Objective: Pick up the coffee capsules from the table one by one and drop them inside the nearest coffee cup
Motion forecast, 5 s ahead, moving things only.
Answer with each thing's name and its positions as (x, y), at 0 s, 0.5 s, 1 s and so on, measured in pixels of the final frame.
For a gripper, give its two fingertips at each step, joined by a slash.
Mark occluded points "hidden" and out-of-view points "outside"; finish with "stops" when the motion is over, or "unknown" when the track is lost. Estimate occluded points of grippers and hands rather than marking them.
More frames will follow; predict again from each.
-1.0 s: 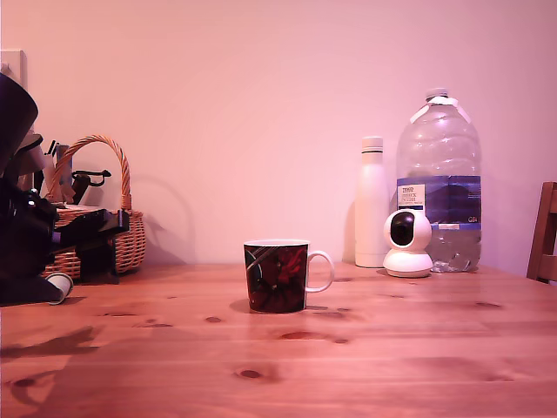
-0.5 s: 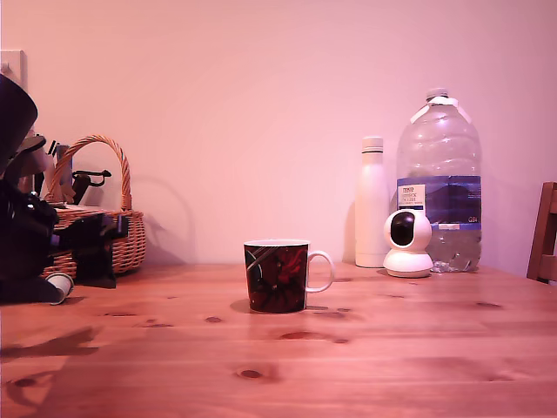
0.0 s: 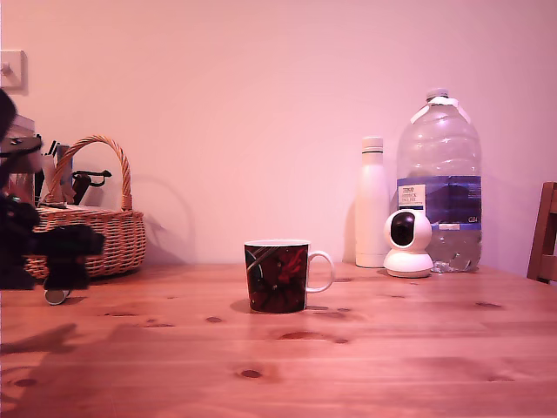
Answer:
white coffee capsule: (58, 288) (58, 288) (58, 288) (58, 288) (58, 288) (58, 288) (58, 288) (61, 287) (63, 286) (70, 285) (72, 284)
gripper: (34, 285)/(86, 283) outside/(46, 268) outside/(42, 268) outside/(45, 266) (19, 255)/(65, 249) (40, 253)/(82, 247) (35, 278)/(76, 271) (40, 284)/(67, 280) (50, 279)/(55, 278) (48, 292)/(53, 291) (54, 241)/(63, 241)

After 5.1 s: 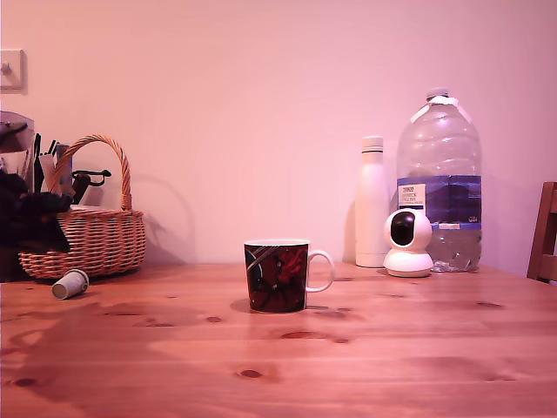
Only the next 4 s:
white coffee capsule: (71, 284) (71, 284) (72, 284) (74, 284) (74, 281) (72, 273) (80, 241) (120, 162) (164, 125)
gripper: (48, 248)/(66, 246) (38, 239)/(76, 237) (49, 271)/(83, 270) (59, 284)/(91, 283) (59, 286)/(75, 286) (59, 290)/(71, 289) (61, 247)/(72, 245) (100, 155)/(112, 152) (152, 122)/(164, 117)

